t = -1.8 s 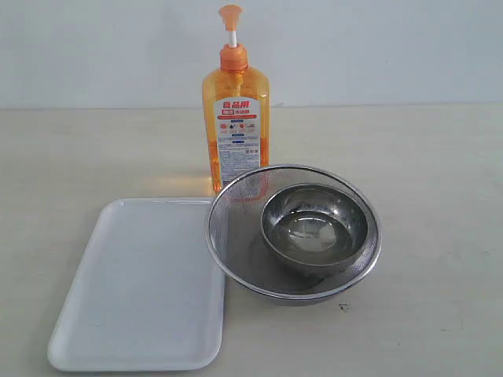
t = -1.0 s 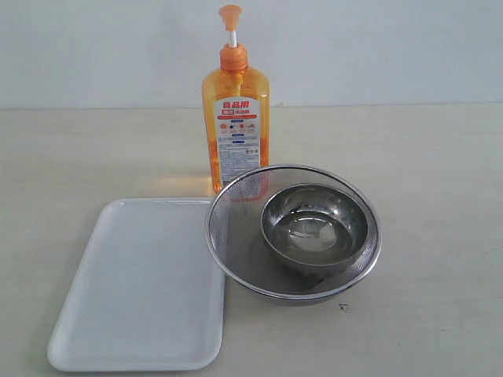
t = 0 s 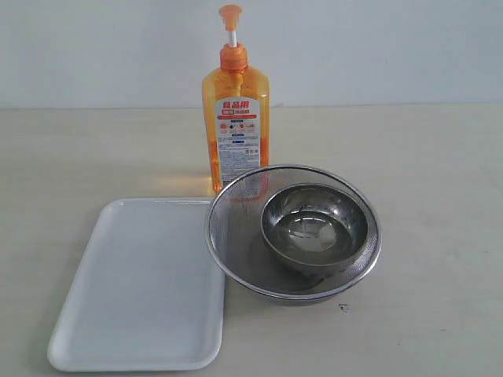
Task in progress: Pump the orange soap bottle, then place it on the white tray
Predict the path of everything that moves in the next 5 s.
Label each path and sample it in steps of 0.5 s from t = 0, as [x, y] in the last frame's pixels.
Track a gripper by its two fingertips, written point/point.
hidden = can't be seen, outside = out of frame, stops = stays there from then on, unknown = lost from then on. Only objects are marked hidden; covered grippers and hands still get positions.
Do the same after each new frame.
robot's right gripper: outside outside outside outside outside [370, 29]/[371, 29] [336, 85]/[359, 66] [288, 99]/[314, 71] [277, 87]/[300, 63] [252, 109]/[279, 77] [253, 106]/[281, 78]

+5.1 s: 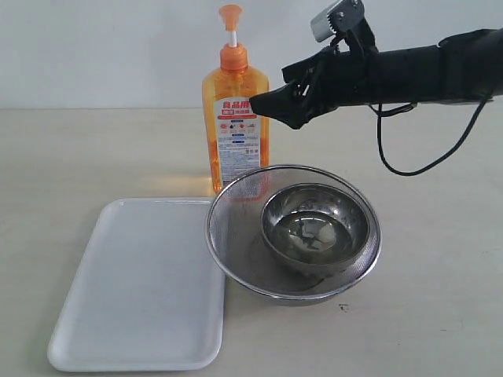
orange soap pump bottle: [237, 118] [236, 118] [229, 117] [245, 107] [266, 101] [293, 108] [331, 103] [328, 116] [328, 116] [327, 116] [316, 116]
robot's right gripper: [251, 104]/[280, 76] [228, 115]/[259, 84] [228, 112]/[255, 87] [234, 110]/[261, 85] [260, 92]/[292, 69] [290, 99]/[323, 79] [317, 88]/[353, 63] [392, 46]/[392, 45] [371, 69]/[387, 60] [324, 133]/[367, 105] [302, 142]/[337, 114]

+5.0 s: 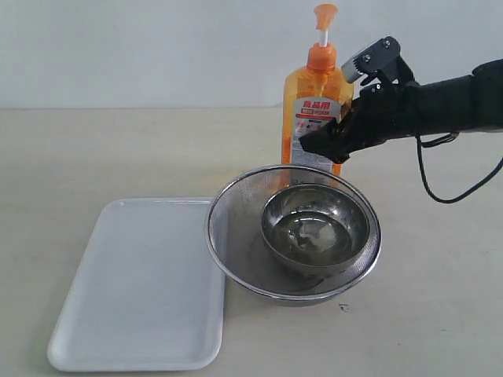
orange soap pump bottle: [316, 116] [312, 115] [305, 115] [336, 107] [410, 91] [455, 131] [458, 141] [461, 150] [457, 160] [449, 171] [433, 174]
robot's right gripper: [302, 142]/[337, 114] [295, 130]/[326, 98] [294, 128]/[319, 107] [318, 109]/[347, 87] [388, 85]/[426, 65] [434, 118]/[485, 100] [452, 130]/outside [447, 140]/[501, 124] [442, 142]/[496, 128] [424, 156]/[473, 144] [410, 165]/[455, 146]

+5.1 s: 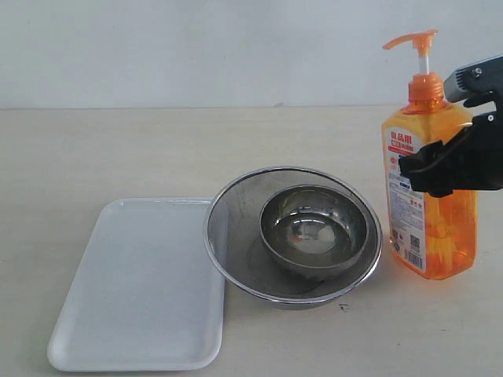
robot's right gripper: [406, 167]/[450, 149] [405, 163]/[450, 151] [402, 165]/[446, 155] [396, 182]/[452, 172] [396, 202]/[460, 192] [397, 203]/[461, 193] [387, 188]/[451, 182] [412, 206]/[490, 199] [380, 214]/[452, 199] [409, 178]/[489, 163] [384, 184]/[457, 174]

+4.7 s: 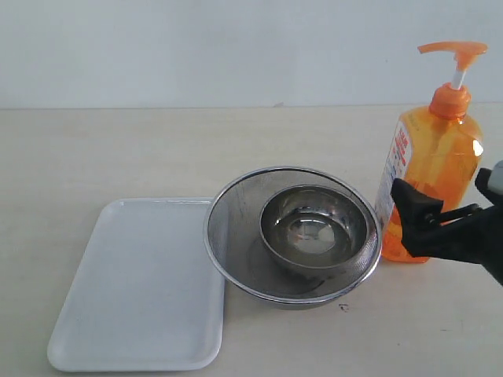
orange soap pump bottle: [428, 170] [428, 170] [433, 167] [438, 163] [436, 175] [432, 183] [430, 185] [428, 185] [426, 186] stops
robot's left gripper: outside outside outside outside outside outside outside outside outside outside [186, 16]/[188, 15]
robot's right gripper: [399, 184]/[476, 172] [382, 180]/[454, 174] [389, 170]/[440, 168] [401, 169]/[453, 163] [407, 190]/[461, 171] [401, 197]/[453, 171] [400, 198]/[451, 171] [400, 199]/[450, 171] [398, 201]/[446, 171] stops

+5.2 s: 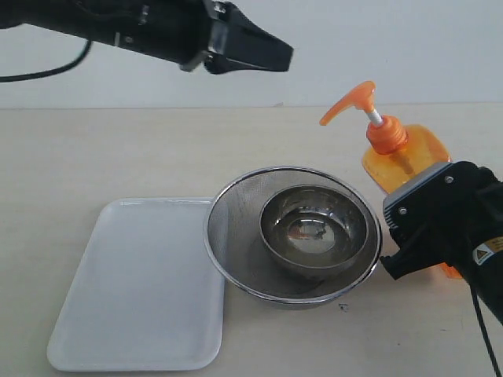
orange soap pump bottle: [423, 187] [426, 187] [429, 188] [430, 188] [430, 188] [434, 190] [440, 193] [426, 188] [419, 185] [424, 185] [430, 186]
robot's left gripper: [292, 58]/[294, 59] [362, 73]/[364, 74] [368, 91]/[370, 92] [370, 92]/[372, 93] [372, 98]/[374, 98] [379, 107]/[381, 108] [381, 114]/[384, 115] [342, 56]/[344, 57] [371, 86]/[373, 87] [378, 95]/[381, 96] [378, 99]/[380, 99]
robot's right gripper: [396, 205]/[442, 172] [396, 205]/[442, 172] [402, 207]/[448, 173] [402, 207]/[447, 174] [401, 207]/[447, 173] [405, 207]/[451, 174] [409, 208]/[456, 176] [387, 204]/[433, 171] [387, 203]/[433, 170] [395, 202]/[442, 171] [395, 202]/[443, 170]

